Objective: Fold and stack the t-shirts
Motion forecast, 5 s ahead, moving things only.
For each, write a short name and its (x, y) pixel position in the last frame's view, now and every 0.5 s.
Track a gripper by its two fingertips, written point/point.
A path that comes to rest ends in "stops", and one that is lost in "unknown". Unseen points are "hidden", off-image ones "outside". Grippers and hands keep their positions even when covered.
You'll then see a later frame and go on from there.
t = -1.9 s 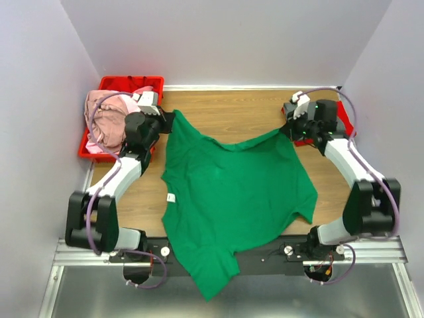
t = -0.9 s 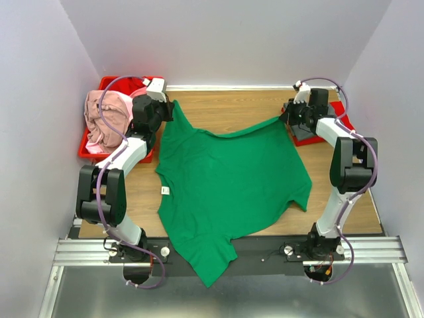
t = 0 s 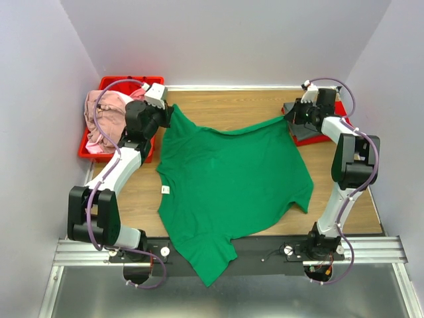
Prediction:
green t-shirt: (226, 182) (226, 182) (226, 184) (227, 186) (229, 190) (229, 191) stops
robot's left gripper: (172, 107)/(172, 107) (170, 116)/(170, 116) (170, 123)/(170, 123) (173, 131)/(173, 131) (177, 141)/(177, 141) (176, 146)/(176, 146) (177, 151)/(177, 151) (180, 157)/(180, 157) (180, 161)/(180, 161) (176, 160)/(176, 160) (175, 160)/(175, 160)
robot's right gripper: (285, 117)/(285, 117) (290, 118)/(290, 118) (290, 122)/(290, 122) (292, 125)/(292, 125) (293, 130)/(293, 130) (295, 134)/(295, 134) (298, 136)/(298, 136) (298, 139)/(298, 139) (298, 141)/(298, 141) (297, 146)/(297, 146) (298, 146)/(298, 146)

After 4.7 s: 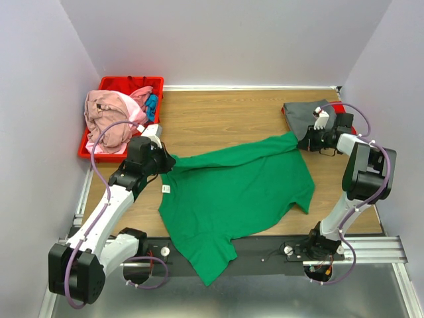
robot's left gripper: (175, 160)/(175, 160) (175, 160)/(175, 160) (175, 159)/(175, 159) (175, 159)/(175, 159) (175, 161)/(175, 161) (168, 163)/(178, 162) (170, 164)/(180, 161) (162, 167)/(170, 161) (159, 173)/(166, 166) (156, 170)/(163, 163) (156, 170)/(163, 163)
robot's right gripper: (297, 146)/(297, 146) (298, 146)/(298, 146) (300, 142)/(307, 141) (294, 141)/(300, 139) (291, 144)/(297, 143) (291, 145)/(296, 143) (289, 148)/(294, 147) (288, 152)/(293, 150) (299, 162)/(307, 161) (297, 156)/(304, 156) (293, 148)/(297, 149)

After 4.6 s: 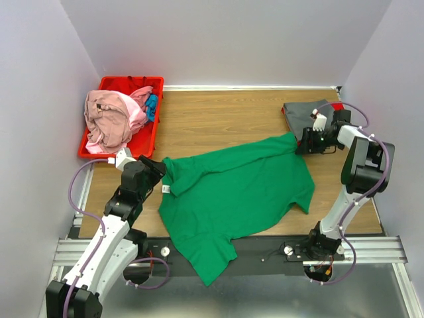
green t-shirt: (231, 193) (231, 193) (231, 193) (236, 190) (242, 188) stops
robot's left gripper: (156, 170)/(163, 163) (156, 170)/(163, 163) (155, 170)/(163, 163) (155, 169)/(163, 163) (163, 161)/(172, 157) (172, 154)/(179, 150) (180, 146)/(187, 144) (184, 150)/(184, 150) (173, 151)/(173, 151) (174, 148)/(174, 148) (172, 141)/(172, 141)
robot's right gripper: (295, 153)/(302, 153) (292, 149)/(294, 150) (294, 148)/(294, 148) (303, 139)/(303, 139) (311, 139)/(311, 139) (312, 141)/(312, 141) stops

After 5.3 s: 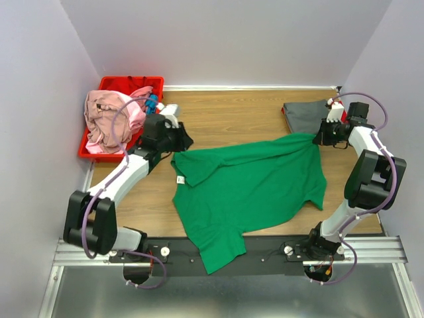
robot's left gripper: (188, 141)/(193, 141) (203, 156)/(209, 158) (208, 163)/(208, 163) (216, 163)/(216, 163) (232, 185)/(236, 188) (217, 162)/(222, 164) (180, 154)/(190, 153) (173, 159)/(183, 157) (173, 165)/(181, 163) (177, 164)/(177, 164) (167, 170)/(167, 170)

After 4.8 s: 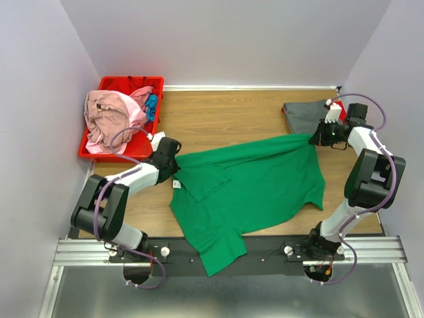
green t-shirt: (243, 188) (238, 190) (234, 189) (232, 189) (231, 188) (231, 188) (234, 185) stops
robot's left gripper: (172, 168)/(172, 168) (163, 170)/(163, 170) (157, 172)/(157, 172) (152, 172)/(158, 167) (152, 161)/(161, 155) (160, 161)/(169, 156) (159, 160)/(168, 156) (157, 152)/(168, 148) (155, 148)/(167, 145) (155, 149)/(173, 144) (203, 172)/(215, 177)
robot's right gripper: (310, 142)/(310, 142) (303, 142)/(303, 142) (292, 137)/(292, 137) (286, 130)/(292, 128) (278, 128)/(283, 126) (272, 132)/(275, 131) (276, 127)/(277, 127) (278, 124)/(279, 123) (242, 133)/(243, 132) (230, 146)/(232, 145) (238, 139)/(243, 132)

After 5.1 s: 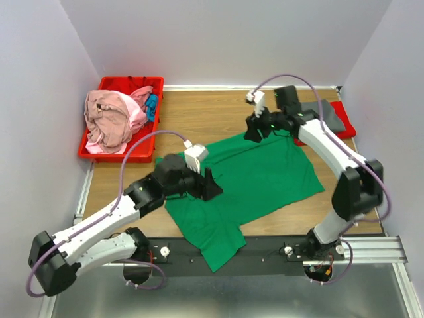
robot's left gripper: (212, 185)/(223, 191) (225, 254)/(228, 260) (214, 267)/(218, 274) (214, 265)/(214, 265) (227, 245)/(227, 245) (229, 235)/(229, 235) (235, 227)/(235, 227) (233, 226)/(233, 226) (231, 225)/(231, 225) (223, 220)/(223, 220) (215, 210)/(215, 210)
robot's right gripper: (244, 138)/(251, 130) (270, 153)/(278, 147) (271, 153)/(279, 147) (271, 153)/(279, 147) (286, 163)/(293, 156) (323, 180)/(332, 176) (314, 184)/(321, 183) (315, 187)/(323, 186) (319, 191)/(320, 191) (317, 184)/(317, 184) (318, 175)/(318, 175)

